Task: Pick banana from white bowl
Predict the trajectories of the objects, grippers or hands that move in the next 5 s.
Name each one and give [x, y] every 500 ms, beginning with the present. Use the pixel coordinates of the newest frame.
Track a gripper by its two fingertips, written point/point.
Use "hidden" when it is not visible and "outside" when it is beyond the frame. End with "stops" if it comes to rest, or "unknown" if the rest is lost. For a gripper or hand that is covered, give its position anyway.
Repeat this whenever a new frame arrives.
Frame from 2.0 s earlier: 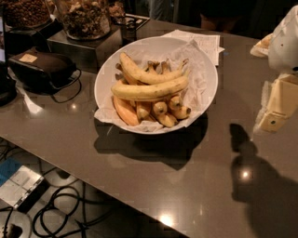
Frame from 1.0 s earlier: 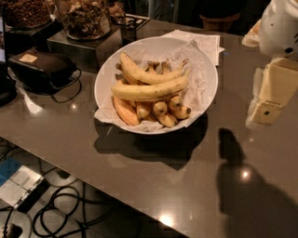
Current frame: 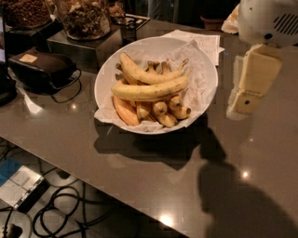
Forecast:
robot gripper: [234, 118]/[225, 30] [214, 121]/[202, 35] [195, 125]/[178, 40] [186, 122]/[175, 41] [175, 117]/[171, 44] [166, 111]/[166, 48] [162, 110]/[162, 50] [157, 109]/[156, 51] [154, 108]/[152, 52] [153, 106]/[151, 54] [151, 105]/[149, 58]

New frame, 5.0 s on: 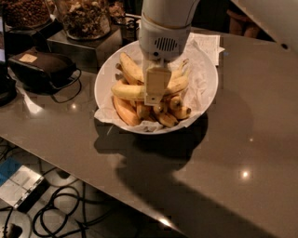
long yellow banana: [151, 90] [151, 90] [151, 90] [151, 90] [151, 90] [149, 92] [148, 94] [147, 93] [149, 87] [139, 86] [130, 85]
robot gripper: [151, 105]/[149, 58] [150, 106]/[149, 60] [149, 107]/[148, 62] [148, 109]/[147, 66] [148, 111]/[147, 71] [148, 109]/[147, 80] [148, 107]/[147, 89] [148, 105]/[148, 89] [150, 101]/[149, 84] [141, 101]/[140, 82] [132, 100]/[131, 81]

